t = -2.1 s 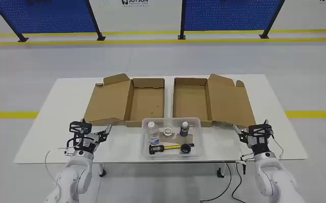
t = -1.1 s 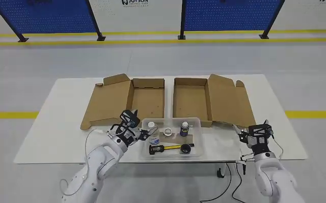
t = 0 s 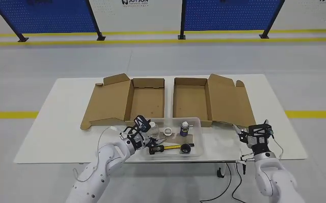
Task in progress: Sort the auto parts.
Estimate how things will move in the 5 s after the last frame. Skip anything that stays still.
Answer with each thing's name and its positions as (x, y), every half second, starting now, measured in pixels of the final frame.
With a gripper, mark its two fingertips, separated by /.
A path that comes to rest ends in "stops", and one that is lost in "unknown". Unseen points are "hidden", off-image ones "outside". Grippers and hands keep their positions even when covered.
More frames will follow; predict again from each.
clear plastic water bottle: (153, 133) (154, 133) (159, 131) (160, 130) (155, 121) (148, 110) (141, 99) (141, 97) (140, 94) stops
robot's left gripper: (148, 119)/(166, 140) (149, 121)/(166, 140) (156, 125)/(164, 136) (157, 125)/(165, 135) (156, 118)/(165, 130) (155, 118)/(164, 131) (136, 95)/(149, 102) (134, 93)/(146, 98) (135, 89)/(148, 94) (131, 90)/(143, 93) (131, 92)/(143, 95)

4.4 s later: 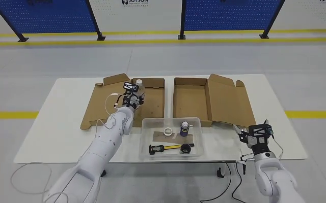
clear plastic water bottle: (140, 92) (139, 94) (138, 96) (137, 98) stops
robot's left gripper: (132, 89)/(144, 93) (131, 92)/(143, 95) (128, 92)/(149, 99) (127, 90)/(150, 98) (122, 89)/(146, 97) (122, 95)/(147, 106) (148, 115)/(170, 134) (163, 118)/(184, 141) (174, 120)/(192, 145) (176, 122)/(193, 146) (178, 120)/(196, 143)

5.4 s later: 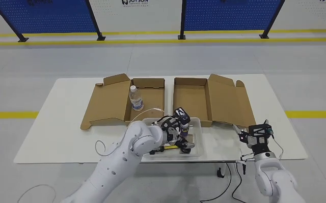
black cylindrical sleeve: (185, 149) (185, 149) (185, 149) (185, 148) (185, 148) (185, 148) (187, 145) (186, 142) (178, 138) (173, 137) (167, 132)
robot's left gripper: (177, 125)/(194, 147) (180, 133)/(193, 150) (181, 138)/(189, 148) (183, 143)/(187, 148) (182, 145)/(184, 148) (184, 145)/(185, 147) (184, 140)/(185, 141) (183, 137)/(184, 138) (175, 132)/(176, 133) (169, 131)/(170, 133) (163, 128)/(165, 129)

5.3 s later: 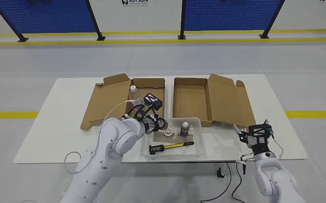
black cylindrical sleeve: (161, 124) (152, 116) (144, 111) (140, 111) (138, 112) (136, 113) (136, 114) (136, 114) hidden hidden (135, 114)
robot's left gripper: (157, 119)/(158, 120) (148, 109)/(150, 110) (138, 107)/(140, 108) (135, 107)/(137, 108) (133, 109)/(135, 109) (133, 110)/(134, 110) (132, 109)/(135, 110) (127, 102)/(146, 108) (145, 96)/(172, 108) (168, 108)/(192, 124) (173, 114)/(195, 130)

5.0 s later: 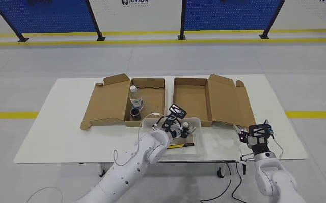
blue spray can: (184, 129) (184, 129) (184, 128) (184, 128) (186, 129) (186, 129) (186, 129) (186, 129) (184, 129) (177, 131) (169, 132)
robot's left gripper: (173, 114)/(195, 130) (174, 119)/(191, 131) (176, 122)/(187, 129) (179, 122)/(190, 130) (180, 122)/(192, 130) (181, 122)/(194, 131) (183, 123)/(191, 129) (183, 123)/(192, 129) (182, 122)/(190, 128) (174, 125)/(184, 132) (165, 126)/(175, 133)

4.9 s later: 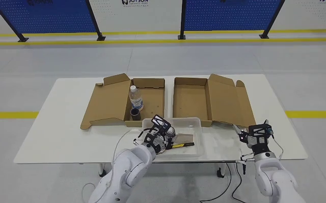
blue spray can: (170, 135) (164, 121) (159, 110) (156, 108) (155, 108) (155, 109) (155, 109) (155, 109) stops
robot's left gripper: (167, 128)/(176, 135) (159, 115)/(169, 121) (154, 104)/(164, 109) (152, 102)/(161, 107) (151, 103)/(159, 107) (151, 105)/(159, 109) (151, 106)/(160, 109) (152, 106)/(160, 110) (151, 106)/(160, 110) (148, 105)/(162, 111) (147, 98)/(163, 104)

